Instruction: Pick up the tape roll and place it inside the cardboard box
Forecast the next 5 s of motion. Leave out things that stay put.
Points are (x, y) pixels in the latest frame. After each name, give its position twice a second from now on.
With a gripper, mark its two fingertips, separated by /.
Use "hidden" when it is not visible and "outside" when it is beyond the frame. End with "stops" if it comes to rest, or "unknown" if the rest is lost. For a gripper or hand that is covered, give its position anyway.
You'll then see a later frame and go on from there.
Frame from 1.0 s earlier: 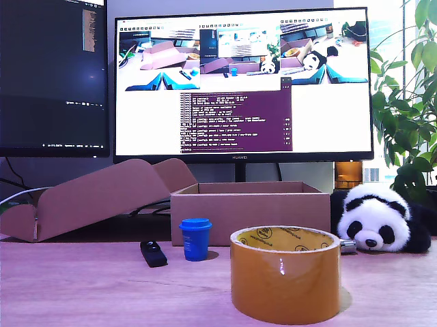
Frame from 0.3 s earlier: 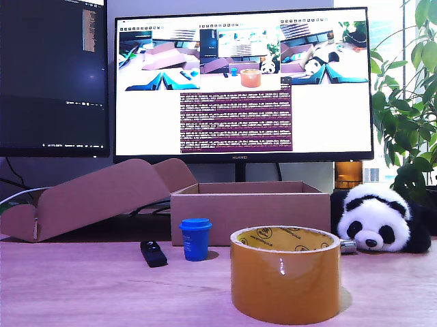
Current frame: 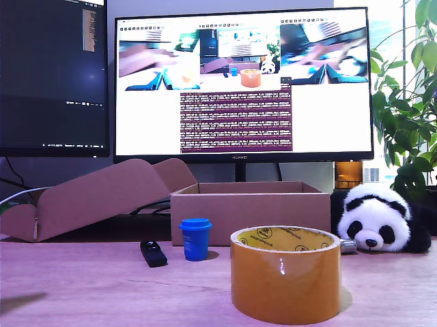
brown packing tape roll: (285, 274) (285, 274) (285, 274) (285, 274) (298, 273) (269, 199) (248, 120) (258, 142) (262, 166) hidden hidden
right gripper: outside (381, 89)/(384, 85) (288, 160)/(292, 157) (278, 258)/(285, 247) (286, 282)/(293, 273) (254, 209)/(259, 203) (227, 127)/(231, 125) (236, 150)/(240, 148) (239, 167)/(248, 161) (244, 156)/(252, 151) (250, 141)/(257, 137)

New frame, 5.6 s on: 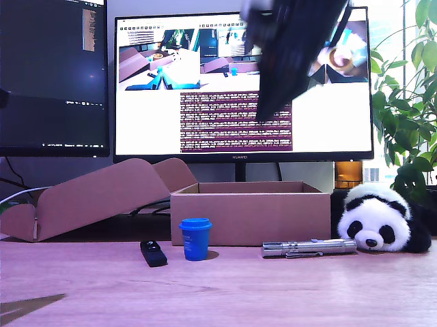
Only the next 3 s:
right gripper: (257, 122)/(262, 120) (282, 119)/(285, 117) (307, 115)/(309, 114) (375, 97)/(378, 95) outside outside outside

